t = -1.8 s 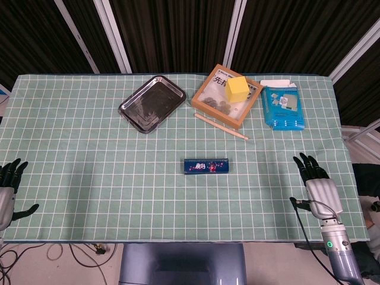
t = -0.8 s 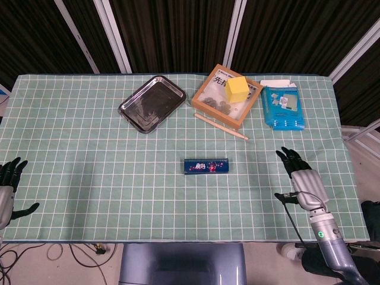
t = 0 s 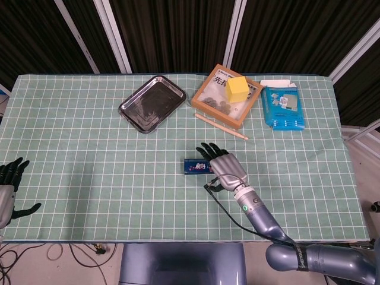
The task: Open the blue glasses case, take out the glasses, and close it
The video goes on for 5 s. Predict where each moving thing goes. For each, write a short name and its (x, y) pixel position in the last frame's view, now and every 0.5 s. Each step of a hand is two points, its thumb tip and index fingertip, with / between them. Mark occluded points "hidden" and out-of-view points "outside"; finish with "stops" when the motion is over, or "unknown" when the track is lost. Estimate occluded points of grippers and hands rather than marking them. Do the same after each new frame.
right robot hand: (205, 186)/(197, 148) (202, 183)/(194, 152) (197, 179)/(191, 152) (194, 177)/(189, 153) (194, 175)/(188, 154) (194, 175)/(189, 155) (194, 174)/(190, 156) (195, 174)/(190, 157) (195, 173)/(190, 157) (195, 172)/(191, 157) (196, 171)/(191, 157)

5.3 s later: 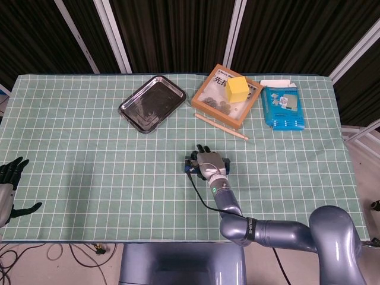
blue glasses case: (207, 165) (207, 164) (207, 160) (207, 157) (207, 157) (207, 157) (206, 158) (199, 172) (199, 185) (210, 185) (221, 181)
thin-framed glasses: hidden (205, 163) (205, 164) (205, 164) (205, 164) (205, 164) (204, 166) (201, 180) (208, 189) (220, 187) (233, 180)
right robot hand: (198, 169)/(192, 156) (204, 162)/(199, 148) (209, 154)/(206, 135) (210, 161)/(205, 137) (210, 179)/(203, 155) (206, 186)/(199, 163) (204, 189)/(198, 167) (205, 202)/(198, 183) (216, 216)/(207, 195) (226, 205)/(222, 186) (231, 197)/(231, 177)

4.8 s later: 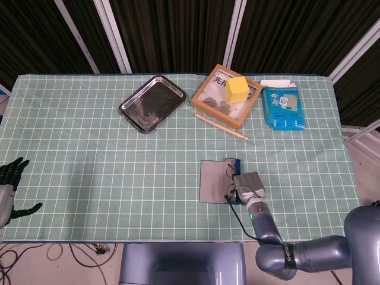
blue glasses case: (220, 182) (223, 180) (224, 179) (224, 179) (224, 179) (229, 184) (239, 186) (248, 187) (255, 187) stops
thin-framed glasses: (232, 180) (234, 178) (235, 178) (235, 178) (235, 178) (238, 178) (245, 177) (250, 176) stops
right robot hand: (232, 196)/(233, 177) (231, 198)/(226, 177) (229, 203)/(222, 183) (235, 207)/(230, 187) (241, 211)/(236, 191) (251, 213)/(246, 193) (263, 202)/(262, 186) (270, 190)/(271, 177) (268, 179)/(271, 168) (264, 175)/(264, 162) (263, 174)/(262, 161)

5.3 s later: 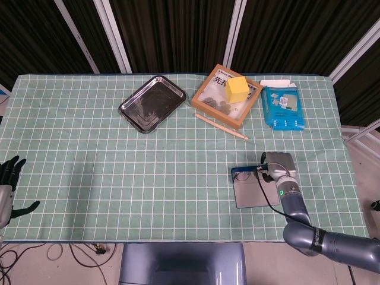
blue glasses case: (255, 187) (255, 187) (255, 187) (255, 187) (255, 187) (254, 188) (250, 185) (243, 179) (236, 173) (232, 167) (232, 165)
thin-framed glasses: (252, 176) (252, 176) (252, 176) (252, 176) (252, 176) (251, 176) (247, 174) (243, 168) (238, 163) (236, 166) (240, 177)
right robot hand: (263, 174)/(262, 162) (261, 175)/(259, 163) (260, 174)/(259, 164) (259, 173)/(258, 165) (259, 173)/(258, 165) (258, 173)/(257, 166) (255, 170)/(255, 163) (250, 166)/(249, 158) (245, 161)/(244, 153) (240, 158)/(240, 148) (240, 156)/(240, 146)

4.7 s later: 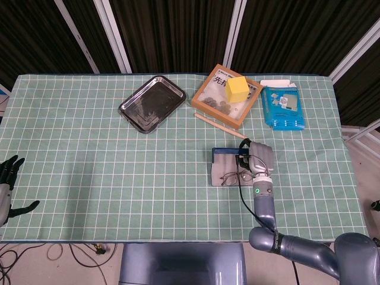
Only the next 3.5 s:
blue glasses case: (232, 167) (232, 164) (226, 162) (219, 161) (213, 156) (209, 152) stops
right robot hand: (240, 157)/(240, 148) (240, 156)/(240, 145) (233, 154)/(233, 142) (226, 153)/(226, 141) (219, 146)/(219, 135) (212, 142)/(217, 114) (211, 144)/(216, 108) (255, 170)/(257, 130)

